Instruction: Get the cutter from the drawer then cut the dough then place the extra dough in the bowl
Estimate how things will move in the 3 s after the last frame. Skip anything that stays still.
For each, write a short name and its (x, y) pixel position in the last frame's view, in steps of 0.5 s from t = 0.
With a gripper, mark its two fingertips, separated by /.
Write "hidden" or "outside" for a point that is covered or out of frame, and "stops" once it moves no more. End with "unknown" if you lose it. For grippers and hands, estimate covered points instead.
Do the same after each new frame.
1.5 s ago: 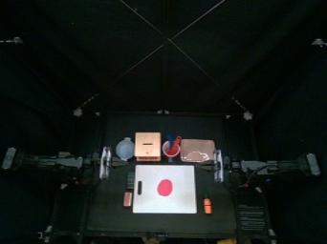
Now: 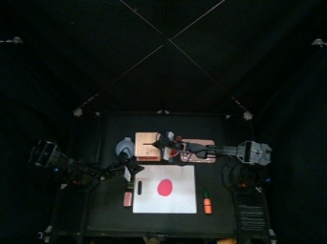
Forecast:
left gripper: (145, 169)/(145, 167) (141, 174)/(147, 167) (142, 171)/(149, 164) (145, 165)/(151, 160) (145, 165)/(150, 161) (146, 165)/(150, 163) (147, 165)/(149, 164)
right gripper: (151, 144)/(151, 145) (144, 144)/(144, 145) stops

